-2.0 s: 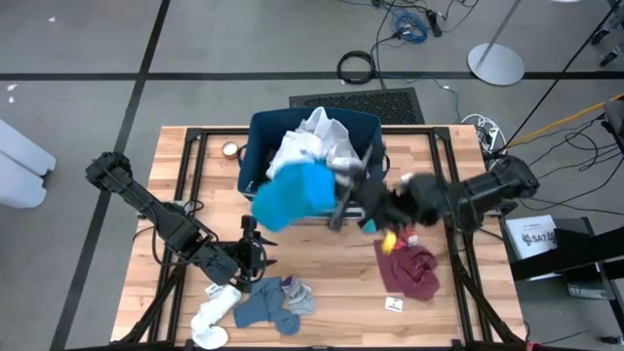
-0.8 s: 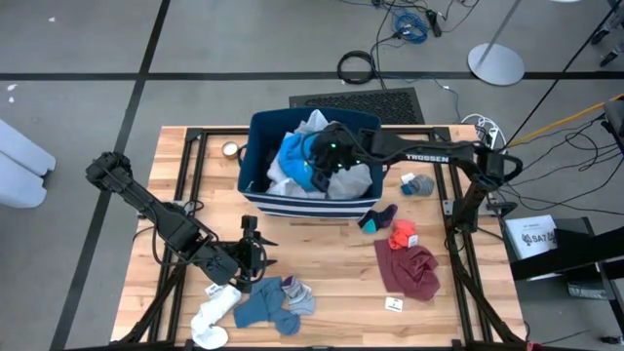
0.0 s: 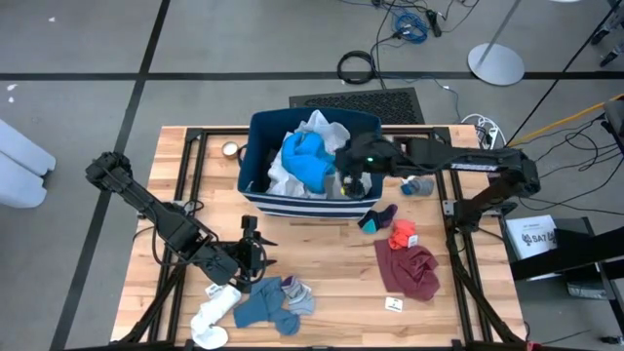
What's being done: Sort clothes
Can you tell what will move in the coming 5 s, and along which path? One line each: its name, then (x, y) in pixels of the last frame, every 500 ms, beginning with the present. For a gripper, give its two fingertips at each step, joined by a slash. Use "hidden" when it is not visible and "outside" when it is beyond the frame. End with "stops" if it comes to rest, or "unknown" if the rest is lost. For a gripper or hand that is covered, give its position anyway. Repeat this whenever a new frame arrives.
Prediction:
maroon garment: (408, 271) (408, 271) (408, 271) (408, 271) (408, 271) (408, 271) (403, 270) (382, 273) (337, 281) (336, 243) (346, 193)
coral red socks: (403, 234) (403, 234) (403, 234) (403, 234) (403, 234) (403, 234) (400, 235) (395, 237) (384, 242) stops
robot's left gripper: (278, 245)/(276, 260) (276, 254)/(273, 270) (275, 258)/(272, 274) stops
robot's right gripper: (332, 161)/(333, 153) (332, 179)/(333, 171) (328, 274)/(326, 265) (349, 275)/(350, 268) (382, 263)/(386, 257) (389, 265)/(393, 260) (389, 265)/(393, 260) (377, 269)/(377, 269) (340, 281)/(340, 281) (328, 272)/(328, 272) (335, 205)/(335, 205)

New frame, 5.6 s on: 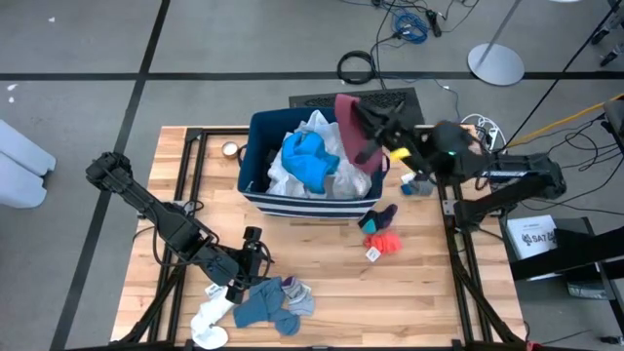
maroon garment: (357, 133) (343, 138) (343, 148) (343, 149) stops
robot's left gripper: (274, 263)/(270, 278) (274, 263)/(270, 278) (275, 263)/(270, 278) (274, 263)/(270, 278) (274, 263)/(270, 278) (274, 263)/(270, 278) (274, 263)/(270, 278) (274, 263)/(270, 278) (265, 280)/(261, 296) (237, 293)/(238, 307) (227, 289)/(229, 302)
robot's right gripper: (354, 102)/(354, 102) (355, 126)/(355, 126) (342, 146)/(342, 146) (335, 148)/(337, 147) (340, 138)/(347, 132) (349, 131)/(357, 123) (349, 191)/(351, 181) (359, 259)/(359, 248) (348, 282)/(346, 272) (345, 290)/(343, 279) (344, 290)/(342, 280)

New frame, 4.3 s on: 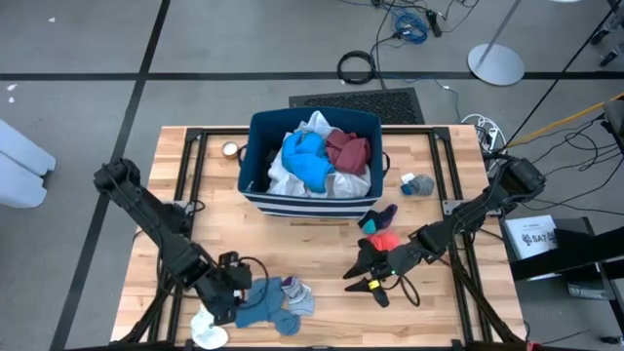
white socks: (213, 317) (213, 317) (213, 317) (213, 317) (215, 316) (242, 308) (269, 301) (291, 295) (294, 295) (299, 285) (304, 275)
robot's left gripper: (246, 289)/(245, 303) (227, 290)/(229, 304) (231, 293)/(233, 307) (236, 297)/(236, 299) (237, 283)/(237, 284) (272, 290)/(271, 290) (296, 278)/(296, 278) (300, 281)/(300, 283) (302, 288)/(302, 290) (299, 272)/(298, 283) (267, 245)/(268, 256)
robot's right gripper: (345, 289)/(343, 279) (344, 290)/(342, 280) (344, 290)/(342, 280) (344, 290)/(342, 280) (343, 290)/(341, 280) (342, 291)/(337, 280) (320, 298)/(317, 285) (303, 289)/(302, 276) (304, 286)/(303, 282) (304, 282)/(304, 282) (313, 273)/(313, 273)

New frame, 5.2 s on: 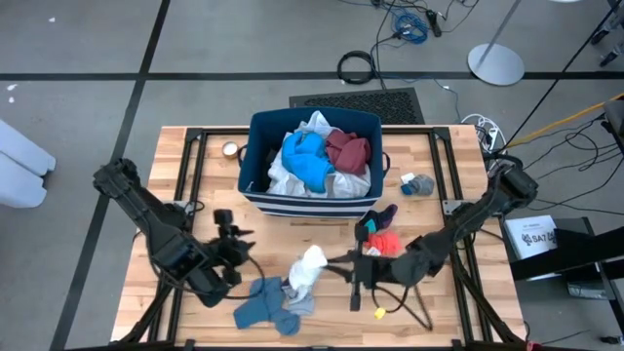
white socks: (306, 271) (288, 183) (277, 134) (275, 142) (273, 151) stops
robot's left gripper: (255, 232)/(256, 243) (236, 205)/(241, 215) (236, 205)/(241, 215) (238, 208)/(242, 219) (238, 210)/(242, 221) (239, 211)/(243, 222) (241, 233)/(243, 245) (248, 283)/(246, 295) (248, 297)/(247, 309) (247, 304)/(247, 321) (250, 306)/(250, 308)
robot's right gripper: (319, 262)/(319, 262) (320, 162)/(320, 162) (281, 112)/(281, 112) (282, 146)/(282, 146) (279, 143)/(284, 135) (282, 155)/(286, 142) (302, 248)/(300, 232) (314, 302)/(312, 285) (317, 310)/(315, 294) stops

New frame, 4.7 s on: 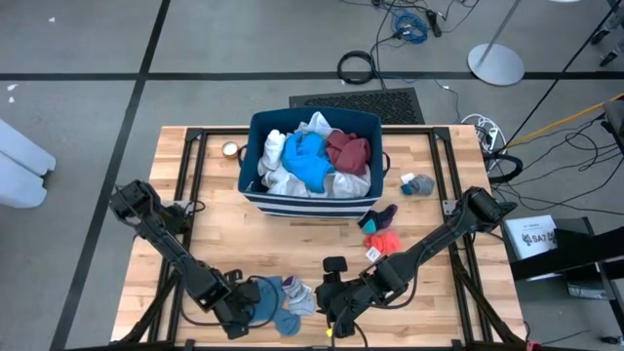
slate blue socks: (267, 306) (273, 306) (282, 310) (291, 301) (295, 298) (299, 295) (306, 254) (324, 168) (342, 130) (345, 144) (348, 157)
robot's left gripper: (247, 302)/(249, 317) (252, 309)/(252, 310) (266, 313)/(266, 314) (284, 300)/(283, 302) (287, 300)/(287, 301) (289, 294)/(288, 301) (267, 252)/(265, 266) (257, 214)/(261, 226) stops
robot's right gripper: (317, 310)/(315, 294) (316, 310)/(314, 294) (298, 321)/(294, 303) (289, 308)/(285, 291) (293, 308)/(290, 291) (293, 299)/(292, 298) (301, 269)/(301, 269) (334, 133)/(334, 133) (341, 136)/(342, 136) (331, 157)/(333, 154) (330, 146)/(336, 138)

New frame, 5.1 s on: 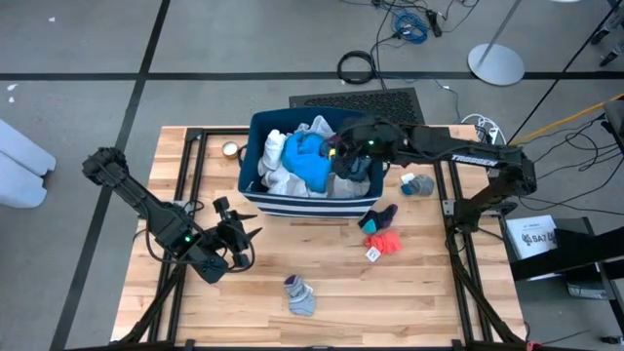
gray and purple socks: (299, 295) (299, 295) (299, 295) (299, 295) (301, 295) (304, 293) (310, 288) (312, 287) (314, 285) (316, 278) (316, 272)
robot's left gripper: (258, 215)/(262, 228) (261, 227)/(264, 240) (271, 259)/(270, 273) (293, 287)/(288, 299) (299, 282)/(295, 293) (305, 281)/(304, 284) (310, 278)/(310, 279) (312, 279)/(312, 280) (315, 281)/(313, 286) (298, 263)/(295, 274) (297, 249)/(297, 262)
robot's right gripper: (330, 144)/(336, 135) (332, 227)/(331, 216) (337, 290)/(337, 277) (326, 313)/(325, 299) (322, 305)/(322, 292) (323, 302)/(323, 289) (313, 300)/(313, 288) (315, 289)/(317, 277) (312, 284)/(313, 283) (321, 280)/(321, 280) (321, 232)/(321, 232)

